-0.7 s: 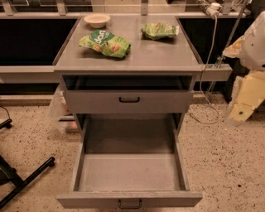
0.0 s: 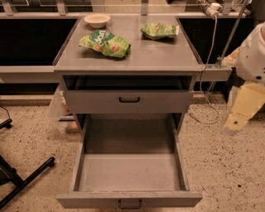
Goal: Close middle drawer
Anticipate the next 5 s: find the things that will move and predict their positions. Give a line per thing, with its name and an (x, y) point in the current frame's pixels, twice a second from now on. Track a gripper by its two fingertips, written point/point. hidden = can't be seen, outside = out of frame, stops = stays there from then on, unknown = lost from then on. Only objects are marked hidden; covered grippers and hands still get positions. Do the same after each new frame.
gray drawer with black handle: (130, 161) (130, 161) (130, 161) (130, 161) (130, 161) (130, 161) (130, 161) (130, 161) (130, 161) (130, 155) (130, 149)
robot gripper: (222, 62)/(228, 132) (212, 99)/(208, 167) (200, 122)/(193, 187) (188, 139)/(182, 199) (176, 156)/(173, 209) (175, 169)/(175, 210) (175, 180)/(175, 210) (174, 189)/(174, 210) (173, 198)/(173, 210) (159, 194)/(158, 210) (150, 185)/(151, 210)

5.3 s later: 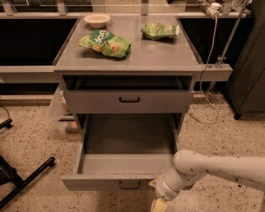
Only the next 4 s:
gray drawer with black handle: (130, 149) (130, 143) (130, 135) (130, 130) (130, 128) (130, 127) (130, 121) stops
robot gripper: (149, 183)/(150, 210) (141, 173)/(144, 209) (138, 162)/(139, 202) (136, 155)/(136, 196) (136, 151)/(135, 189) (135, 147)/(134, 182) (130, 138)/(130, 174) (131, 138)/(132, 173) (133, 139)/(135, 171)

